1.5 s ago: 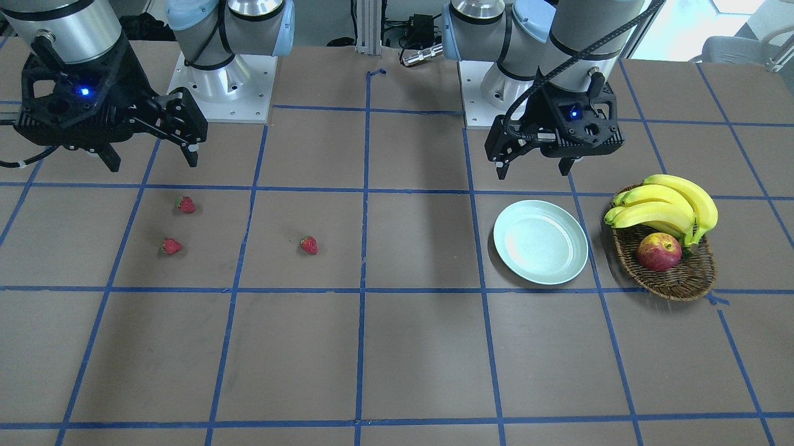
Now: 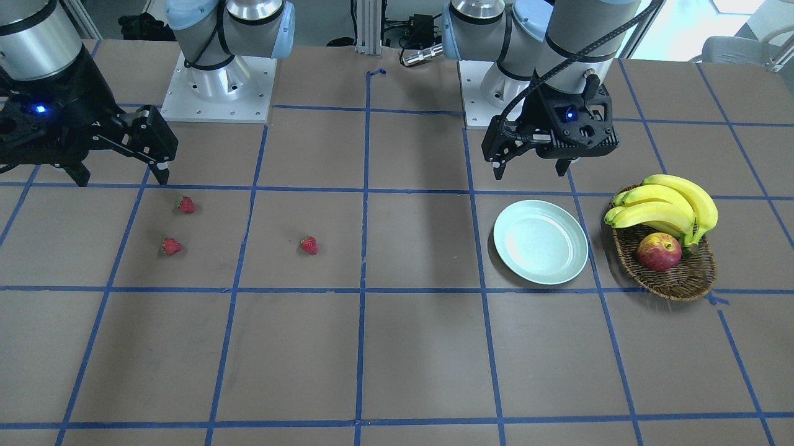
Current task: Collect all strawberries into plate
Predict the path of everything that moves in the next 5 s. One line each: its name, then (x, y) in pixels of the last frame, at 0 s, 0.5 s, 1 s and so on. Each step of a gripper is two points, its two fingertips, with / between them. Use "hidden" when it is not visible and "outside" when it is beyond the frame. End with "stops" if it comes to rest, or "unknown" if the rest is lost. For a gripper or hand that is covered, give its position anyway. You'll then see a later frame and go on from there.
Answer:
robot's right gripper: (164, 179)/(90, 180) (166, 180)/(94, 184) (191, 184)/(124, 191) (245, 209)/(185, 215) (295, 227)/(242, 227) (324, 237)/(277, 237) (331, 240)/(289, 241) (327, 242)/(287, 243) (324, 242)/(290, 242) (316, 243)/(301, 244) (352, 240)/(337, 239)

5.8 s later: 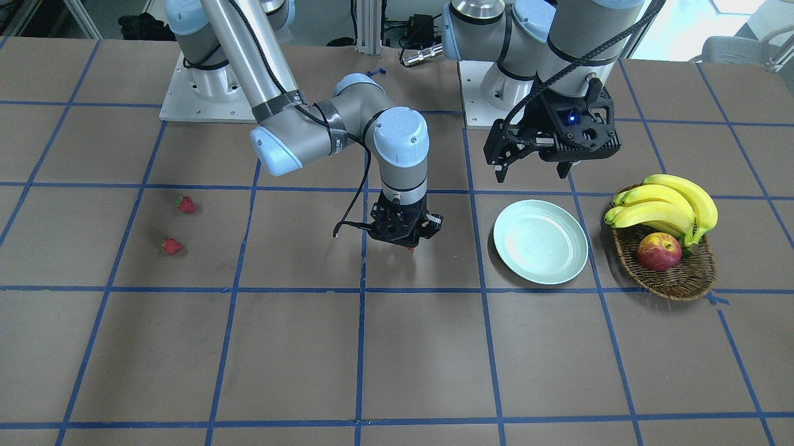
red strawberry: (171, 247) (171, 247) (171, 247) (171, 247) (171, 247) (171, 247) (171, 247) (168, 249) (164, 252) (196, 254) (262, 253)
robot's right gripper: (415, 240)/(400, 237) (428, 242)/(404, 236) (383, 239)/(338, 229) (248, 220)/(199, 212) (180, 230)/(133, 223) (192, 247)/(149, 242) (193, 250)/(152, 248) (190, 242)/(152, 240) (176, 243)/(161, 242) (183, 249)/(173, 249) (259, 247)/(248, 246)

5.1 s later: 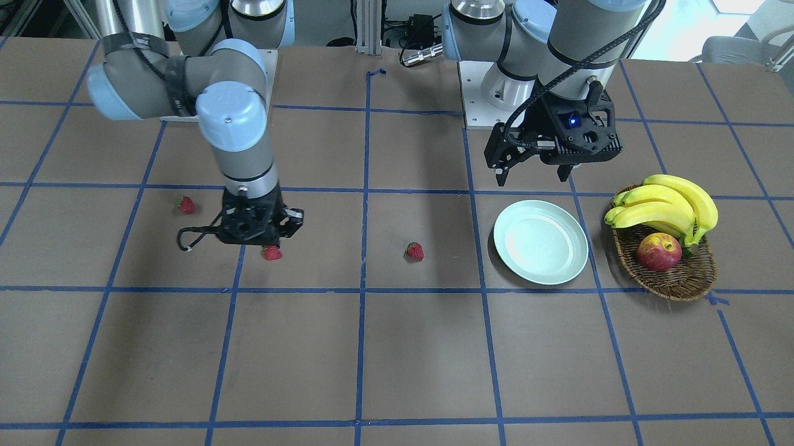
red strawberry: (272, 253) (374, 232) (386, 233) (390, 236) stops
robot's right gripper: (278, 243)/(268, 243) (381, 224)/(372, 223) (398, 223)/(384, 223) (347, 202)/(301, 196) (209, 201)/(157, 190) (180, 207)/(133, 198) (197, 209)/(155, 204) (206, 207)/(166, 203) (207, 206)/(168, 204) (198, 208)/(173, 206) (191, 209)/(175, 208)

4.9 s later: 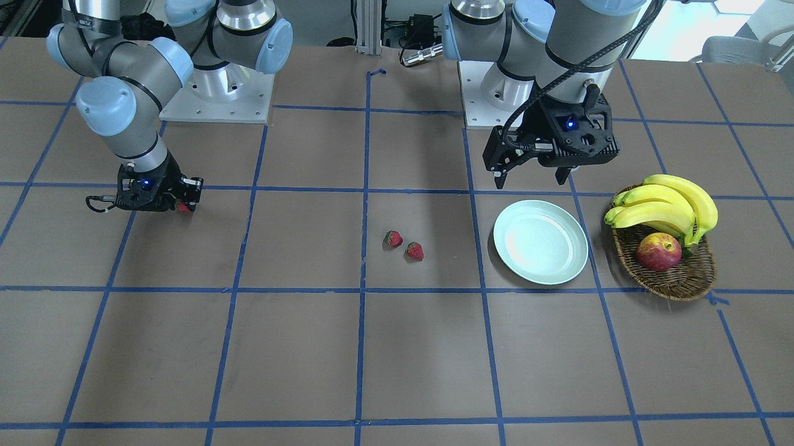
red strawberry: (184, 206) (178, 213) hidden hidden hidden hidden (434, 238) stops
robot's left gripper: (556, 181)/(500, 185) (556, 181)/(500, 185) (556, 181)/(501, 186) (556, 182)/(501, 186) (556, 183)/(501, 187) (556, 183)/(501, 188) (556, 182)/(501, 187) (557, 189)/(502, 193) (564, 193)/(510, 198) (544, 204)/(494, 208) (496, 216)/(451, 211)
robot's right gripper: (192, 208)/(176, 207) (183, 214)/(166, 213) (233, 230)/(214, 228) (361, 248)/(343, 243) (415, 255)/(398, 250) (436, 246)/(421, 239) (443, 237)/(428, 230) (451, 237)/(415, 221) (385, 223)/(342, 208) (238, 194)/(182, 187) (162, 127)/(87, 128)

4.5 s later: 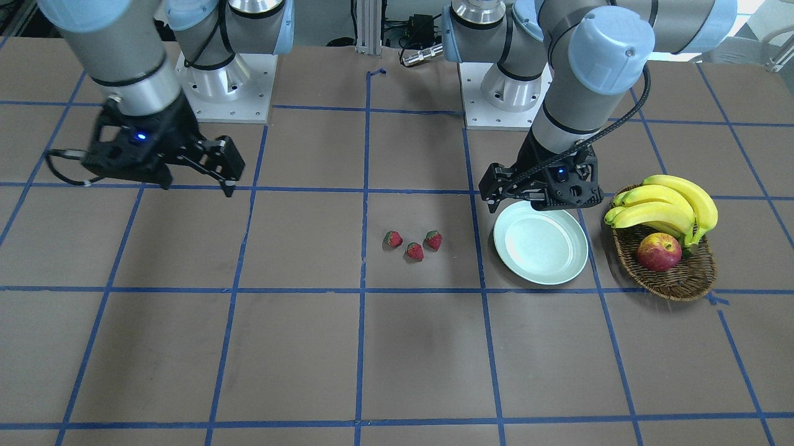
red strawberry: (433, 240) (433, 240) (433, 240) (433, 240) hidden hidden hidden hidden (567, 250) stops
robot's left gripper: (542, 204)/(492, 208) (494, 217)/(450, 211) (464, 231)/(423, 220) (455, 237)/(417, 226) (450, 238)/(418, 230) (439, 239)/(422, 235) (447, 245)/(433, 242) (511, 252)/(495, 251) (567, 247)/(553, 248) (577, 245)/(554, 245) (585, 252)/(542, 252)
robot's right gripper: (231, 192)/(174, 185) (164, 124)/(88, 126) (170, 107)/(94, 109) (171, 104)/(97, 105) (170, 108)/(95, 108) (168, 112)/(93, 112) (168, 120)/(93, 120) stops

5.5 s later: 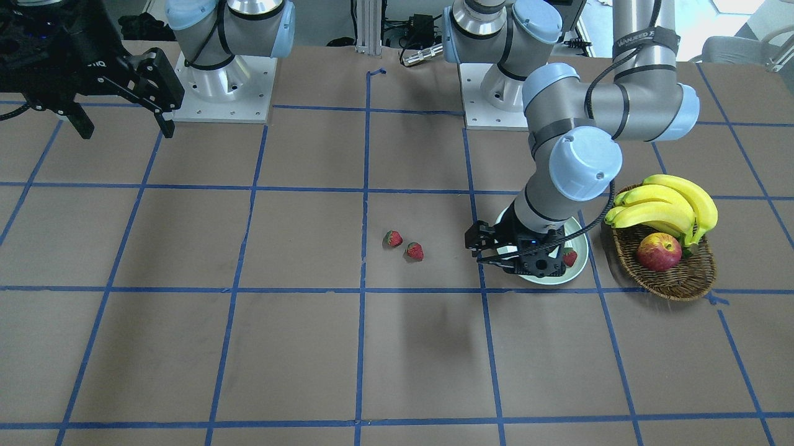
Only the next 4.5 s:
red strawberry: (414, 251) (414, 251) (414, 251) (414, 251) (414, 251) (419, 254) (449, 258) (526, 256) (552, 260) (556, 263)
robot's left gripper: (523, 255)/(478, 253) (466, 250)/(422, 249) (449, 243)/(409, 250) (442, 242)/(405, 251) (438, 244)/(405, 252) (425, 250)/(409, 254) (448, 258)/(433, 262) (538, 250)/(522, 251) (566, 244)/(546, 245) (566, 246)/(525, 249)
robot's right gripper: (168, 133)/(93, 134) (169, 137)/(94, 137) (168, 139)/(93, 139) (168, 141)/(93, 142) (169, 144)/(94, 145) (170, 145)/(96, 146) (171, 146)/(97, 147) stops

